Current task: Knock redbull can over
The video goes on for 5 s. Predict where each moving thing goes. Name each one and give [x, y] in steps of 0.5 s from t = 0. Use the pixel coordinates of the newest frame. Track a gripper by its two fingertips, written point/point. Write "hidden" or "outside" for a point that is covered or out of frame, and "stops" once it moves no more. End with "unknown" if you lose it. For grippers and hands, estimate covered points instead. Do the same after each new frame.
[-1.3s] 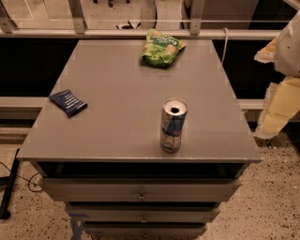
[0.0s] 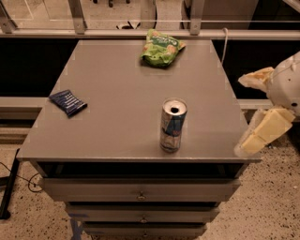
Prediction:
blue and silver Red Bull can: [173, 125] [173, 125] [173, 125] [173, 125] [173, 124] [178, 108] [174, 100] [170, 92] [170, 98] [172, 104] [172, 106]
robot gripper with yellow fingers: [236, 152]/[239, 80] [210, 156]/[215, 88] [185, 160]/[192, 95] [166, 156]/[177, 101] [163, 135]/[172, 105] [170, 114]/[175, 91] [169, 108]/[168, 86] [168, 101]/[162, 81] [167, 109]/[159, 89] [167, 115]/[161, 96] [166, 118]/[161, 99]

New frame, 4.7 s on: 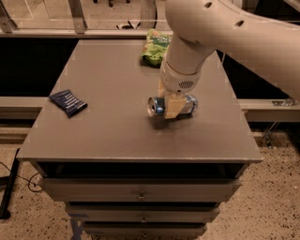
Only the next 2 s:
blue and silver Red Bull can: [172, 106] [172, 106] [169, 107] [166, 102] [169, 107]
robot gripper with yellow fingers: [167, 118]/[161, 98] [168, 121]/[160, 95] [174, 131]/[157, 85] [184, 127]/[169, 70] [201, 118]/[193, 59]

